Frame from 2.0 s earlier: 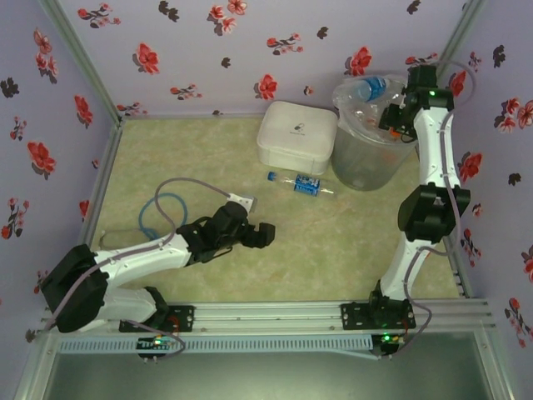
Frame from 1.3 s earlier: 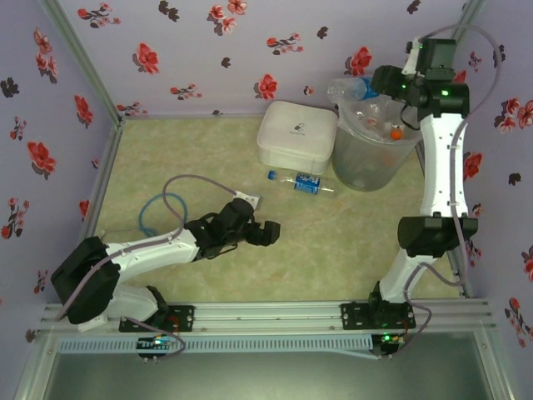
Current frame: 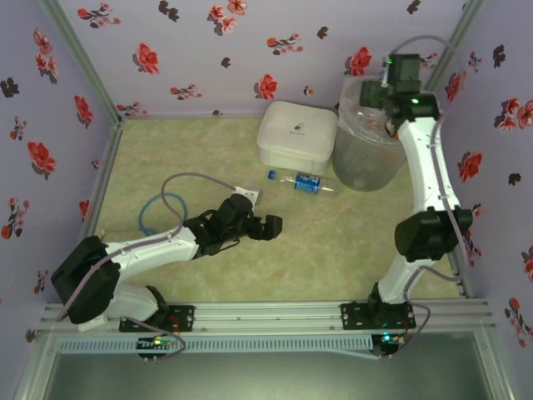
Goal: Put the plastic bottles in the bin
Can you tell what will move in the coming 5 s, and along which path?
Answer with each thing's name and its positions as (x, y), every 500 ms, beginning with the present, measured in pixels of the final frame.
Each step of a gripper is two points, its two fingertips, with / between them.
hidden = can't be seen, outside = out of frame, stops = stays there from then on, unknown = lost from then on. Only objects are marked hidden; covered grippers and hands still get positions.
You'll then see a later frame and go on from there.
water bottle with white cap: (376, 90) (387, 87) (392, 96) (394, 114) (388, 133) stops
Pepsi bottle with blue cap: (304, 183) (304, 183) (304, 183) (304, 183) (304, 183) (304, 183) (305, 183) (305, 183) (299, 187) (286, 187) (291, 182)
robot's left gripper: (254, 214)/(279, 218) (255, 215)/(280, 218) (254, 215)/(279, 219) (254, 215)/(278, 218) (257, 217)/(281, 220) (255, 197)/(281, 194) (268, 180)/(281, 163) (277, 177)/(283, 165) (273, 171)/(276, 167) (258, 157)/(263, 155) (265, 163)/(268, 162)
robot's right gripper: (372, 85)/(401, 92) (385, 86)/(415, 98) (401, 92)/(421, 102) (401, 108)/(418, 119) (392, 97)/(406, 106) (397, 98)/(414, 110) (404, 115)/(425, 129) (394, 132)/(413, 146) (387, 140)/(400, 150) (309, 175)/(326, 175) (277, 187)/(297, 182)

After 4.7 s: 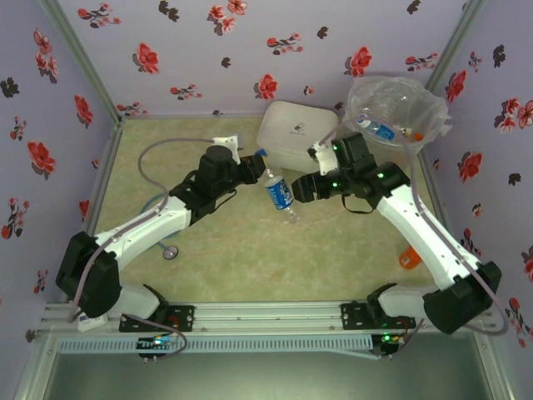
water bottle with white cap: (386, 132) (386, 132) (386, 132) (386, 132) (386, 132) (386, 132) (386, 132) (386, 132) (386, 132) (369, 136) (353, 138)
Pepsi bottle with blue cap: (278, 188) (300, 179) (308, 186) (313, 197) (318, 203) (322, 201) (340, 180) (383, 133) (413, 100) (406, 120) (390, 137)
translucent bin with liner: (384, 133) (384, 133) (384, 133) (384, 133) (384, 133) (384, 133) (384, 133) (384, 133) (384, 133) (380, 134) (371, 138)
robot's left gripper: (257, 157)/(262, 156) (269, 163)/(271, 163) (259, 170)/(276, 170) (272, 179)/(292, 178) (282, 189)/(301, 189) (283, 206)/(303, 206) (272, 201)/(292, 200) (256, 197)/(277, 195) (256, 198)/(277, 197) (253, 201)/(274, 200) (252, 201)/(273, 200)
robot's right gripper: (293, 184)/(313, 181) (273, 184)/(292, 178) (319, 177)/(339, 185) (335, 190)/(341, 210) (337, 191)/(342, 216) (331, 186)/(336, 209) (347, 185)/(351, 197) (414, 140)/(425, 151) (440, 60)/(453, 69) (425, 91)/(438, 99) (391, 119)/(406, 127)

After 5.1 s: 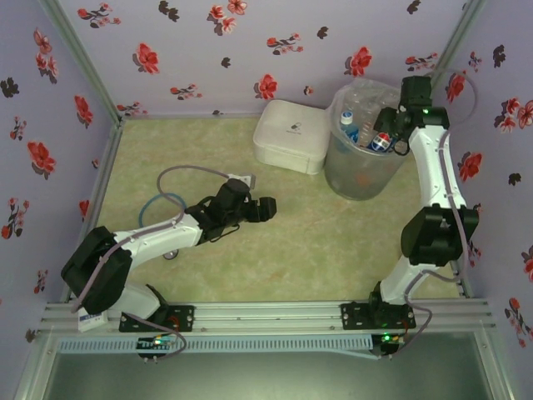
water bottle with white cap: (350, 138) (352, 138) (354, 137) (341, 136) (317, 134) (305, 136) (297, 136) (287, 136) (278, 136) stops
Pepsi bottle with blue cap: (386, 139) (394, 144) (399, 148) (382, 150) (338, 157) (321, 163) (306, 166) (285, 166) (265, 166) stops
translucent bin with liner: (368, 139) (373, 142) (376, 144) (365, 147) (339, 151) (326, 157) (314, 161) (301, 163) (288, 166) stops
white lidded box: (293, 136) (293, 136) (293, 136) (292, 135) (284, 131) (281, 130) (280, 130) stops
robot's left gripper: (252, 202)/(273, 200) (243, 199)/(265, 198) (232, 204)/(253, 203) (228, 203)/(250, 202) (221, 204)/(244, 202) (201, 200)/(227, 195) (170, 203)/(200, 198) (153, 204)/(184, 197) (138, 211)/(168, 201) (136, 198)/(166, 190) (139, 188)/(168, 182)
robot's right gripper: (385, 119)/(404, 130) (404, 106)/(433, 122) (416, 106)/(434, 119) (400, 111)/(415, 122) (346, 135)/(362, 143) (317, 149)/(341, 156) (389, 131)/(417, 151) (349, 137)/(370, 155) (320, 157)/(341, 170) (370, 175)/(396, 191) (367, 172)/(393, 184)

